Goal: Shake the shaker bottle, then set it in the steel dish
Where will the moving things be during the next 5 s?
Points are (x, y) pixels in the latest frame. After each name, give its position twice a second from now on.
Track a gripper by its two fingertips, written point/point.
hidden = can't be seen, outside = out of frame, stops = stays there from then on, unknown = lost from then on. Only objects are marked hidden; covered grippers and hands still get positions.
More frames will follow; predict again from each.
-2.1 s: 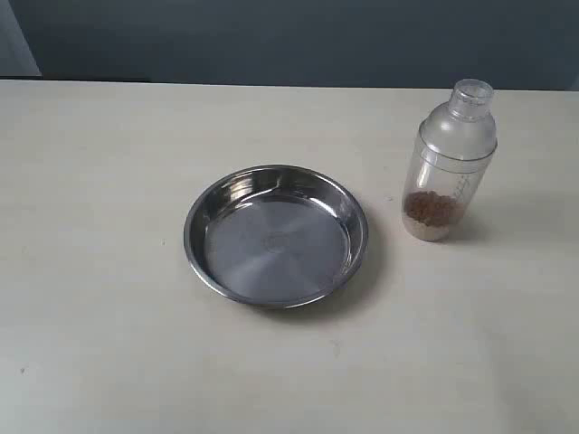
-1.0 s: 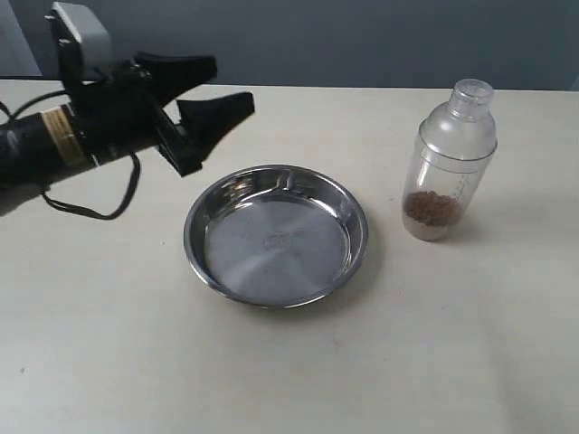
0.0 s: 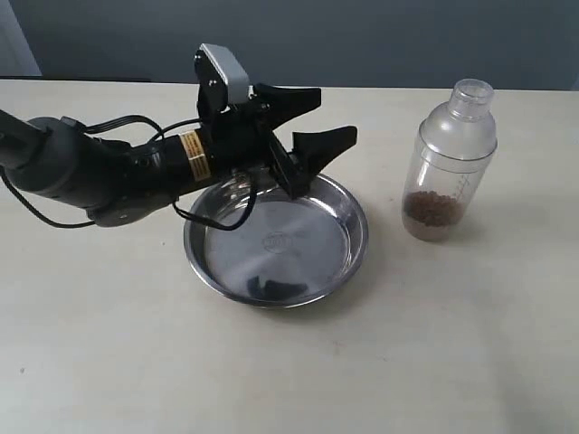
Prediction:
robot's left gripper: (328, 92)/(361, 128) (339, 111)/(377, 165) (388, 112)/(429, 174) (380, 132)/(430, 173) (414, 145)/(465, 192) (428, 152)/(480, 198) (441, 145)/(494, 191) (449, 146)/(505, 191) (447, 152)/(504, 194) (456, 141)/(514, 184) (459, 146)/(509, 181)

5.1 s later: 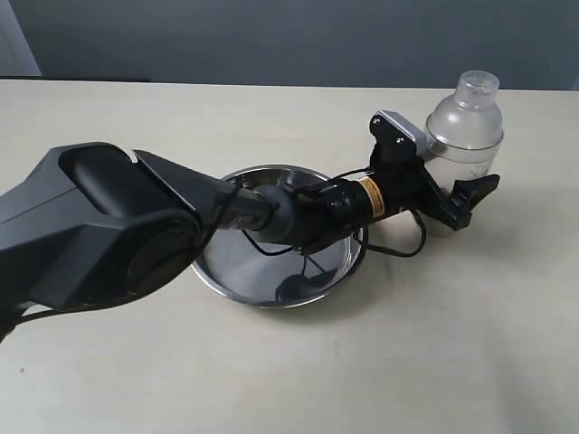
clear plastic shaker bottle: (458, 154) (479, 99) (344, 39) (286, 63) (286, 102) (259, 92) (285, 104) (321, 111) (300, 80) (287, 89) (274, 98)
robot's left gripper: (458, 147)/(509, 179) (483, 89)/(542, 126) (321, 39)/(376, 52) (297, 69)/(357, 109) (287, 108)/(348, 138) (277, 101)/(339, 128) (287, 122)/(348, 153) (311, 107)/(376, 143) (301, 56)/(375, 93) (271, 31)/(349, 57) (267, 73)/(338, 104)

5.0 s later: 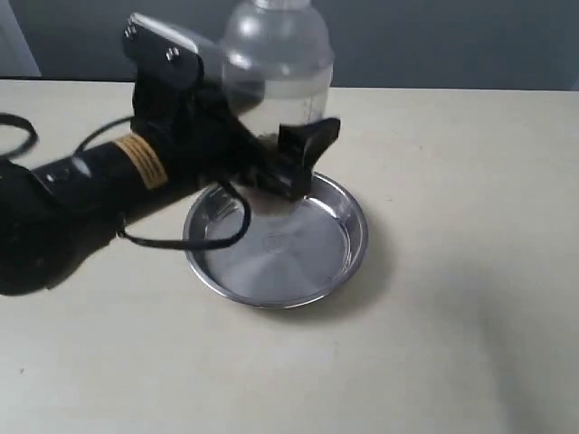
clear plastic shaker bottle: (274, 98) (259, 105) (292, 63) (309, 32) (311, 43) (305, 30) (295, 25) (291, 84) (280, 80) (273, 14) (265, 29)
robot's left gripper: (267, 73)/(338, 104) (258, 85)/(326, 111) (292, 62)/(362, 91) (298, 8)/(376, 33) outside (292, 84)/(360, 116) (299, 30)/(372, 52) outside (271, 23)/(343, 48) (257, 57)/(327, 82) (241, 123)/(303, 137)

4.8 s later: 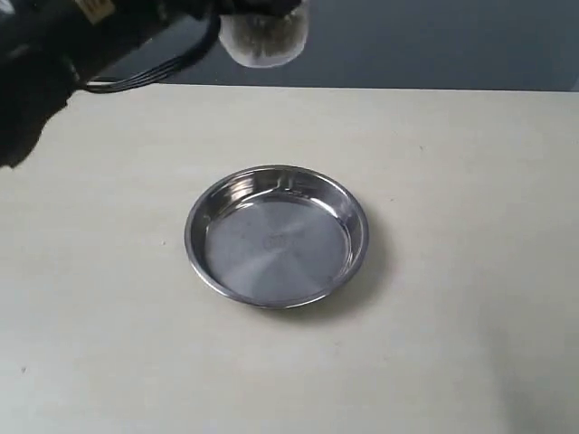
clear plastic shaker bottle: (265, 0) (266, 72) (269, 57) (265, 11) (254, 56) (252, 116) (291, 45) (290, 69) (289, 93) (204, 89) (242, 94)
robot's left gripper: outside (240, 63)/(308, 80) (254, 67)/(321, 93) (238, 6)/(316, 31) (243, 101)/(307, 128) (269, 40)/(340, 76) (282, 21)/(356, 55) outside (270, 95)/(335, 123) (200, 91)/(267, 88) (225, 89)/(294, 94)

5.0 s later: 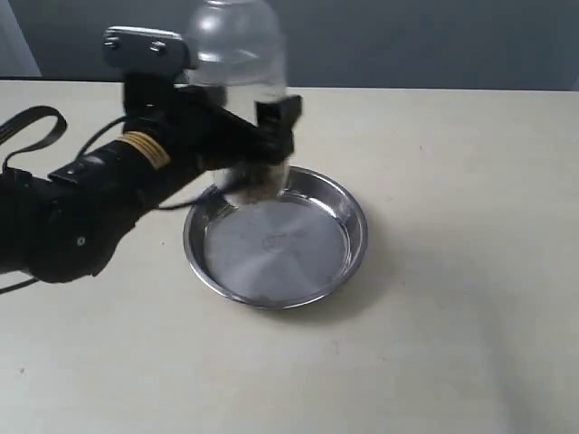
clear plastic shaker bottle: (242, 94) (223, 99) (222, 109) (220, 119) (219, 128) (252, 147) (271, 156) (272, 177) (271, 175) (276, 176) (283, 179)
robot's left gripper: (225, 89)/(294, 94) (222, 91)/(289, 108) (262, 84)/(330, 107) (261, 125)/(324, 150) (211, 127)/(275, 133) (254, 136)/(316, 156) (255, 151)/(314, 176) (255, 163)/(312, 184) (257, 163)/(314, 185) (260, 164)/(317, 187) (261, 157)/(322, 185)

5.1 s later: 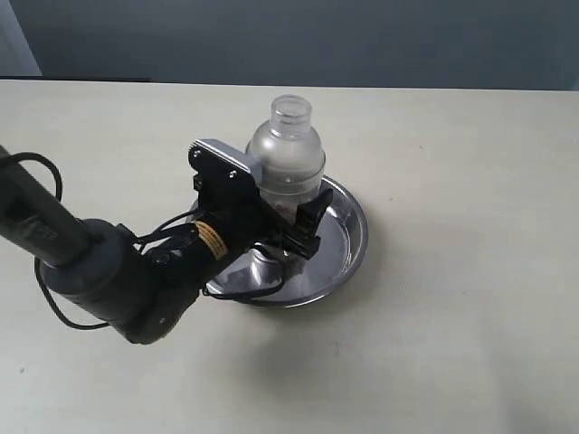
robot's left gripper: (266, 158)/(326, 188) (268, 148)/(335, 185) (267, 123)/(338, 163) (251, 47)/(335, 96) (294, 20)/(297, 22) outside outside outside outside outside outside

